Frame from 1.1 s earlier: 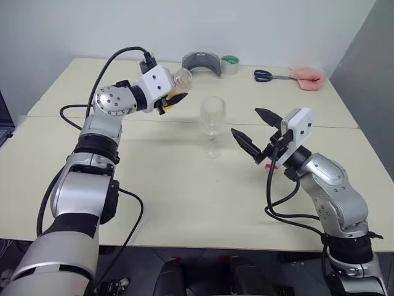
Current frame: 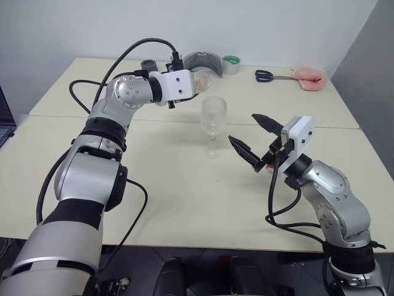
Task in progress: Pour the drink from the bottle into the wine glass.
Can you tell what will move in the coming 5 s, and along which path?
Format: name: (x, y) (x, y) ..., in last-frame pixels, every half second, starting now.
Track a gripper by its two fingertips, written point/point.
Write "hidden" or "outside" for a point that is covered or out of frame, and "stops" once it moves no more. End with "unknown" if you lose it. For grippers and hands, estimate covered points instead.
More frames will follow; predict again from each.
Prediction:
clear plastic bottle of orange drink: (179, 88) (181, 85) (182, 83) (182, 81) (182, 78) (183, 76) (184, 76) (185, 74) (186, 71) (188, 70) (190, 69)
left gripper: (199, 93)/(188, 75) (198, 93)/(194, 74) (196, 93)/(199, 74) (195, 91)/(199, 72) (193, 87)/(199, 70) (192, 85)/(200, 68) (193, 84)/(201, 68) (193, 83)/(201, 66) (193, 80)/(202, 64) (194, 79)/(204, 64) (196, 77)/(206, 63)

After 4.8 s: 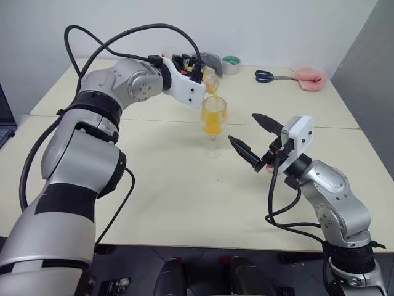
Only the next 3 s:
clear plastic bottle of orange drink: (188, 68) (192, 70) (190, 71) (187, 71) (179, 81) (164, 101) (152, 121)
left gripper: (195, 77)/(204, 62) (198, 78)/(208, 64) (201, 79)/(203, 63) (205, 79)/(195, 60) (197, 79)/(178, 68) (178, 95)/(156, 88) (162, 111)/(139, 109)
right gripper: (228, 135)/(252, 114) (228, 135)/(252, 114) (228, 135)/(252, 114) (228, 136)/(252, 115) (227, 143)/(248, 120) (226, 153)/(244, 129) (225, 161)/(242, 135)

